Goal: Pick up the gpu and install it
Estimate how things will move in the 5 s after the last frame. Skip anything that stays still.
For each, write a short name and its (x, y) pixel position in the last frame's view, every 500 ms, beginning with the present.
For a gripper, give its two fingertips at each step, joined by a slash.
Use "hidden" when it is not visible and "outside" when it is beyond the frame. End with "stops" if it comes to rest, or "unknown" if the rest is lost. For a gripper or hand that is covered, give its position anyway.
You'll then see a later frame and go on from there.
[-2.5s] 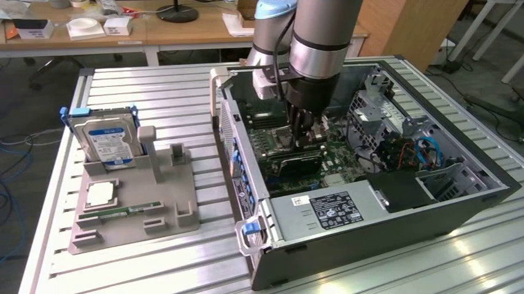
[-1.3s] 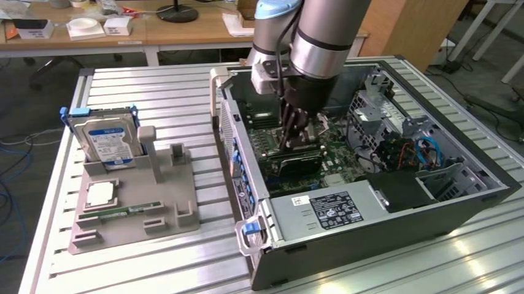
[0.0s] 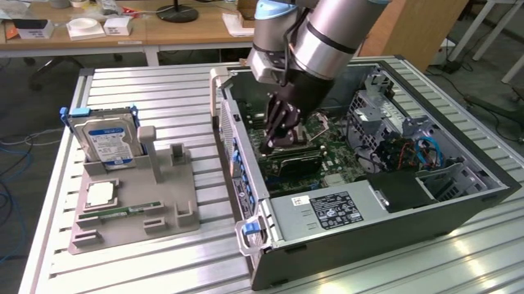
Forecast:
gripper: (264, 153)/(265, 154) (257, 153)/(258, 154) (255, 154)/(255, 155) (254, 155)/(254, 156) (254, 155)/(254, 156) (254, 156)/(254, 156) (254, 156)/(254, 157) (254, 156)/(254, 157) (254, 152)/(255, 153) (255, 149)/(255, 150) (256, 148)/(256, 149)

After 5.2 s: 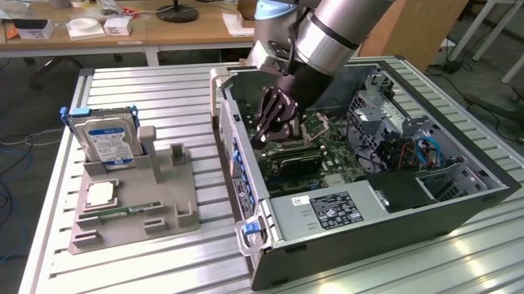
gripper: (256, 148)/(256, 149) (260, 150)/(260, 151) (259, 154)/(259, 154) (261, 159)/(261, 160) (260, 163)/(260, 164) (257, 167)/(257, 168) (256, 166)/(257, 167) (256, 164)/(256, 165) (261, 166)/(261, 167) (265, 165)/(265, 166) (270, 164)/(271, 165)

